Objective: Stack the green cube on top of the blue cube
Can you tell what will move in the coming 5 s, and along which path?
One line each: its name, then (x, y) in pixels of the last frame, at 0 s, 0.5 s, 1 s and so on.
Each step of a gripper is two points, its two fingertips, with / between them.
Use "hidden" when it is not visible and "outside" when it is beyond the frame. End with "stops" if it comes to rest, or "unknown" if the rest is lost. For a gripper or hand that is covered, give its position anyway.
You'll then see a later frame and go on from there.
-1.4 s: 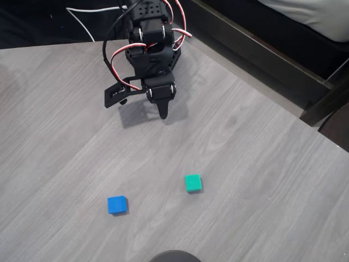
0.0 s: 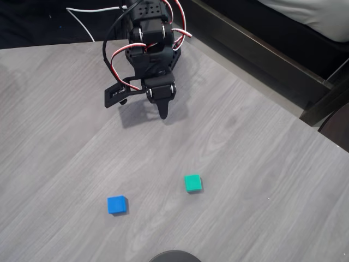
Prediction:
green cube: (193, 183) (193, 183) (193, 183) (193, 183) (193, 183) (193, 183) (182, 188) (172, 193) (158, 194) (126, 181) (100, 174)
gripper: (162, 117)/(162, 117) (165, 116)/(165, 116) (167, 118)/(167, 118) (187, 118)/(187, 118) (218, 135)/(225, 145) (195, 160)/(201, 184) (192, 168)/(197, 192) (190, 177)/(192, 186) (155, 193)/(161, 201) (120, 136)/(133, 137) (89, 180)/(99, 183)

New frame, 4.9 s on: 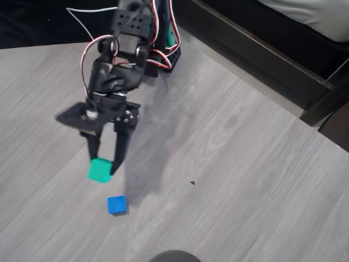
green cube: (100, 170) (99, 187) (107, 196) (113, 200) (112, 202) (114, 202) stops
gripper: (93, 172)/(104, 175) (87, 194)/(98, 197) (103, 198)/(113, 200) (107, 203)/(116, 205) (107, 204)/(117, 206) (107, 205)/(126, 209) (106, 201)/(129, 205) (82, 189)/(110, 194) (133, 145)/(134, 145) (154, 128)/(154, 128) (174, 117)/(174, 117)

